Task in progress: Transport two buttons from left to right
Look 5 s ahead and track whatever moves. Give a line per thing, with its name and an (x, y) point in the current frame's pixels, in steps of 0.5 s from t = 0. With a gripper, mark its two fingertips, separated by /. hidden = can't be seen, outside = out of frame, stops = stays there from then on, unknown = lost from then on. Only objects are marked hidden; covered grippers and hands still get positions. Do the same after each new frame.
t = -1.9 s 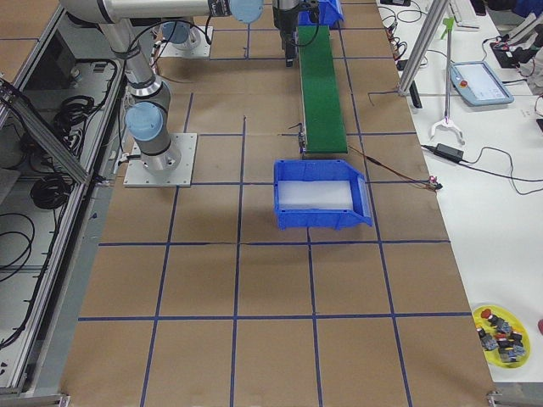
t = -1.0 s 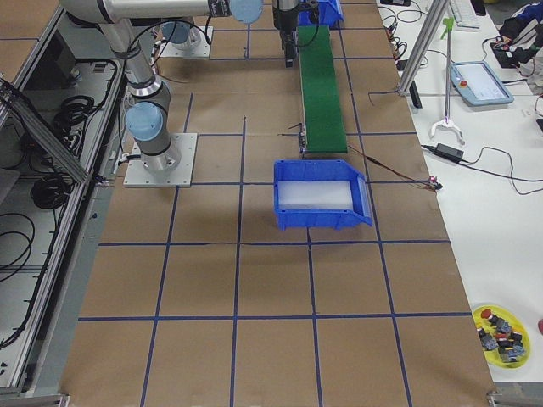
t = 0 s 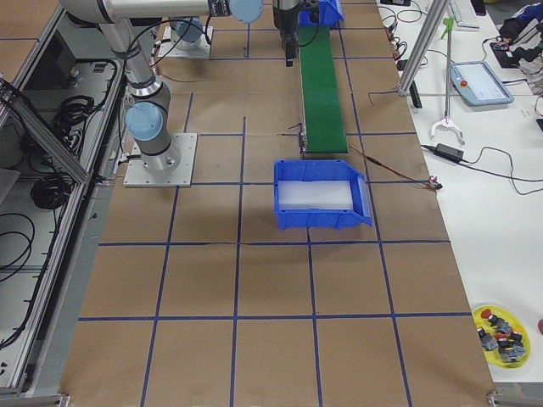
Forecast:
robot's left gripper: outside outside outside outside/(303, 5) (298, 7)/(299, 15) (293, 10)/(294, 18) (294, 10)/(295, 17) (296, 9)/(297, 12) outside outside (317, 0)/(317, 4)

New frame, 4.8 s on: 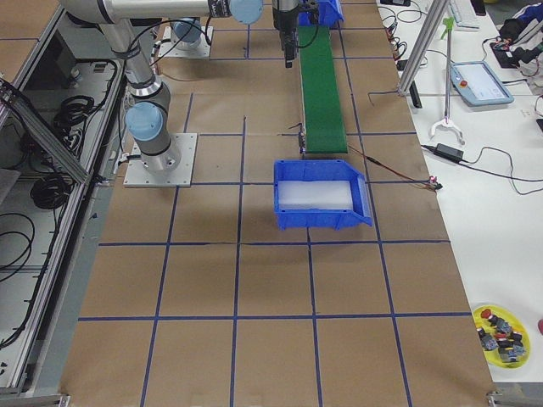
yellow-capped push button: hidden hidden (318, 31) (316, 36) (316, 41) (316, 44) (317, 48) (317, 51) (317, 54) (318, 57) (319, 60)
robot's left gripper: outside (319, 15)/(318, 19) (317, 35)/(317, 39) (317, 35)/(316, 41) (320, 15)/(319, 25) outside/(323, 4) outside outside outside (314, 4)/(315, 12) (314, 10)/(314, 17)

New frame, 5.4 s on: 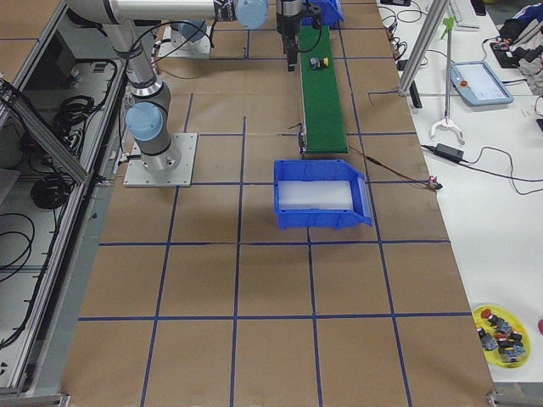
yellow-capped push button: (319, 63) (319, 66) (320, 69) (320, 73) (321, 77) (321, 80) (321, 84) (322, 87) (322, 90) (322, 94) (323, 98)
robot's left gripper: (316, 11)/(316, 15) outside/(315, 2) outside outside (317, 13)/(318, 17) (314, 29)/(315, 33) (315, 32)/(316, 36) (320, 15)/(323, 24) outside/(319, 5) outside outside
robot's right gripper: (287, 55)/(291, 71) (287, 55)/(291, 71) (287, 55)/(291, 71) (287, 55)/(291, 71) (287, 56)/(291, 72) (291, 61)/(294, 77) (301, 65)/(305, 83) (308, 75)/(310, 93) (316, 85)/(318, 105) (317, 89)/(319, 108) (317, 92)/(318, 111)

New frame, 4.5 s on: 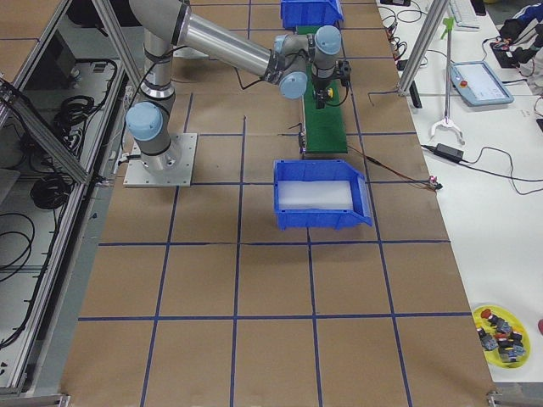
yellow-capped push button: (322, 94) (323, 97) (323, 101) (324, 105) (324, 109) (327, 114) (333, 123) (339, 132) (331, 152) (319, 176) (310, 191)
robot's right gripper: (317, 89)/(319, 108) (317, 92)/(318, 111) (317, 94)/(318, 113) (316, 97)/(317, 116) (317, 106)/(319, 124) (320, 114)/(321, 125) (330, 114)/(331, 121) (332, 129)/(333, 138) (325, 165)/(325, 175) (310, 186)/(310, 196) (301, 192)/(301, 201)

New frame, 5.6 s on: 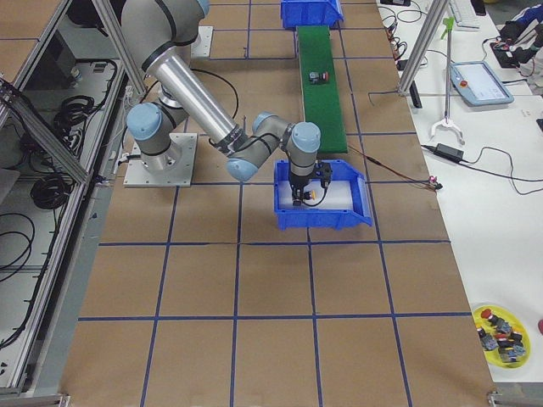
red-capped push button: (318, 77) (319, 81) (319, 84) (320, 88) (320, 92) (321, 96) (321, 100) (322, 104) (323, 108) (323, 112) (325, 114)
robot's right gripper: (296, 196)/(295, 206) (297, 189)/(296, 208) (306, 180)/(305, 201) (320, 145)/(320, 165) (323, 96)/(322, 113) (327, 76)/(327, 91) (324, 78)/(325, 94) (321, 83)/(322, 99) (323, 90)/(324, 106) (326, 100)/(326, 115) (324, 108)/(325, 124)

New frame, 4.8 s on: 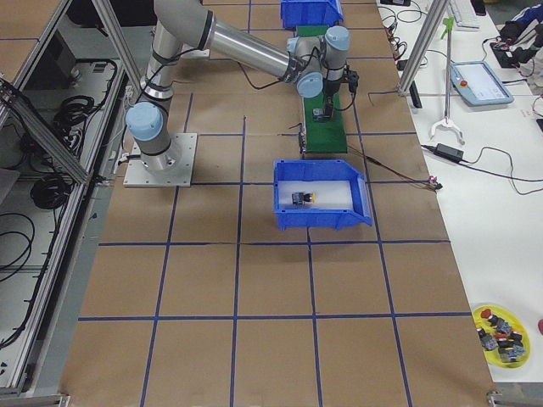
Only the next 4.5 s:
red-capped push button: (323, 114) (327, 113) (330, 113) (334, 116) (334, 146) (335, 176) (334, 193) stops
robot's right gripper: (326, 104)/(326, 119) (322, 113)/(321, 127) (319, 117)/(319, 124) (330, 117)/(330, 124) (335, 153)/(337, 162) (329, 185)/(331, 195) (325, 191)/(327, 201) (323, 195)/(325, 204) (331, 188)/(333, 201) (335, 180)/(339, 202)

